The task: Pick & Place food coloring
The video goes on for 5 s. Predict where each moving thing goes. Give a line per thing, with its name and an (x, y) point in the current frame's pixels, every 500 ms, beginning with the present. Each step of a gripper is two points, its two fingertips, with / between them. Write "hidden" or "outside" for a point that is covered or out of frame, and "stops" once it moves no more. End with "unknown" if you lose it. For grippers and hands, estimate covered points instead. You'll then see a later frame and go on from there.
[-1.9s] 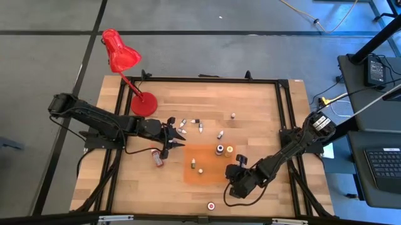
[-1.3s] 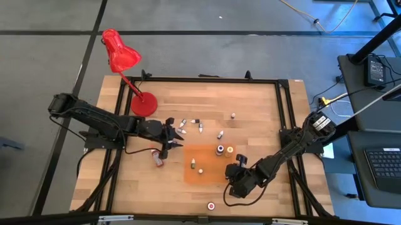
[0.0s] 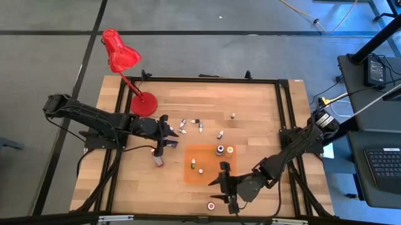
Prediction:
large pink-red food coloring bottle: (211, 206) (211, 206) (211, 206) (211, 206) (211, 206) (211, 206) (208, 181) (206, 158) (209, 149) stops
robot's right gripper: (210, 196)/(209, 185) (207, 210)/(204, 195) (212, 213)/(209, 200) (212, 211)/(210, 199) (212, 212)/(209, 200) (211, 209)/(209, 202) (203, 201)/(202, 194) (203, 159)/(206, 154) (206, 149)/(209, 145) stops

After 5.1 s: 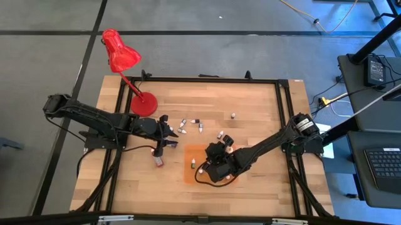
robot's left gripper: (178, 137)/(178, 143) (174, 137)/(173, 142) (168, 136)/(167, 145) (167, 136)/(166, 145) (162, 134)/(161, 142) (160, 138)/(160, 144) (159, 137)/(159, 143) (162, 138)/(161, 143) (163, 138)/(162, 143) stops
robot's right gripper: (206, 149)/(210, 144) (204, 153)/(207, 146) (229, 153)/(232, 146) (236, 137)/(240, 131) (226, 148)/(225, 141) (230, 145)/(230, 137) stops

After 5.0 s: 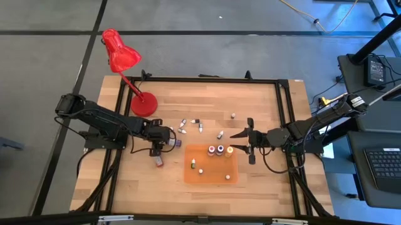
large purple food coloring bottle: (172, 142) (172, 142) (172, 141) (171, 136) (191, 136) (197, 141) (196, 142) (194, 149) stops
robot's left gripper: (165, 137)/(164, 145) (166, 139)/(165, 145) (165, 140)/(165, 145) (163, 131)/(163, 136) (185, 133)/(185, 138) (192, 139)/(192, 145) (191, 141)/(191, 147) (189, 147)/(188, 153) stops
robot's right gripper: (230, 145)/(230, 138) (230, 145)/(230, 138) (230, 146)/(230, 138) (230, 145)/(230, 138) (228, 139)/(228, 132) (219, 149)/(219, 133) (200, 155)/(201, 137) (198, 155)/(198, 143) (199, 155)/(198, 145) (200, 156)/(199, 143) (199, 153)/(199, 146)

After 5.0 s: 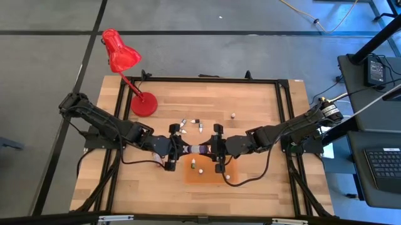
large purple food coloring bottle: (195, 149) (197, 149) (193, 146) (189, 143) (186, 142) (184, 139) (185, 139) (187, 139) (188, 140) (193, 144) (199, 150)
robot's left gripper: (190, 147)/(189, 153) (187, 144)/(186, 155) (178, 139)/(175, 150) (178, 139)/(175, 151) (178, 138)/(175, 149) (178, 136)/(175, 146) (178, 133)/(177, 143) (179, 134)/(178, 140) (180, 135)/(180, 141) (187, 140)/(187, 146) (197, 147)/(196, 152)
robot's right gripper: (199, 153)/(199, 146) (200, 153)/(200, 146) (201, 152)/(201, 143) (197, 149)/(197, 140) (191, 146)/(191, 137) (190, 145)/(191, 136) (190, 144)/(191, 135) (190, 144)/(191, 135) (200, 148)/(202, 133) (218, 152)/(221, 136) (221, 152)/(225, 137)

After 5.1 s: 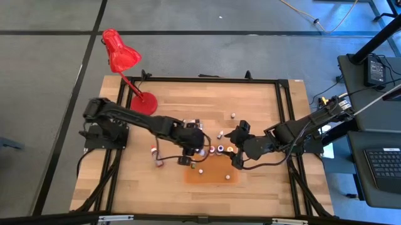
robot's left gripper: (198, 147)/(197, 152) (199, 146)/(198, 151) (199, 144)/(198, 150) (199, 144)/(198, 150) (195, 142)/(194, 147) (192, 134)/(191, 140) (182, 128)/(181, 135) stops
robot's right gripper: (221, 152)/(225, 137) (222, 153)/(226, 138) (223, 153)/(227, 138) (223, 153)/(227, 138) (223, 153)/(227, 138) (233, 135)/(239, 122) (234, 117)/(242, 107) (231, 115)/(240, 107) (228, 120)/(236, 112) (231, 118)/(235, 113) (232, 115)/(234, 114)

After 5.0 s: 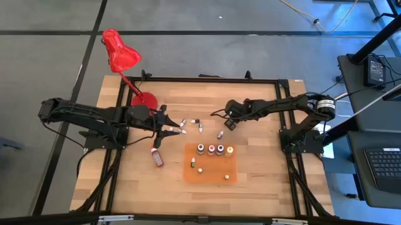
robot's left gripper: (180, 127)/(179, 133) (180, 127)/(179, 133) (180, 127)/(179, 133) (180, 127)/(179, 133) (177, 129)/(177, 135) (173, 124)/(174, 131) (167, 130)/(167, 140) (171, 123)/(172, 133) (171, 125)/(172, 133) (172, 128)/(172, 131) (174, 129)/(174, 131)
robot's right gripper: (232, 115)/(234, 114) (223, 123)/(225, 121) (220, 164)/(221, 161) (220, 171)/(221, 168) (221, 173)/(222, 169) (220, 174)/(221, 170) (232, 160)/(234, 155) (237, 154)/(238, 150) stops

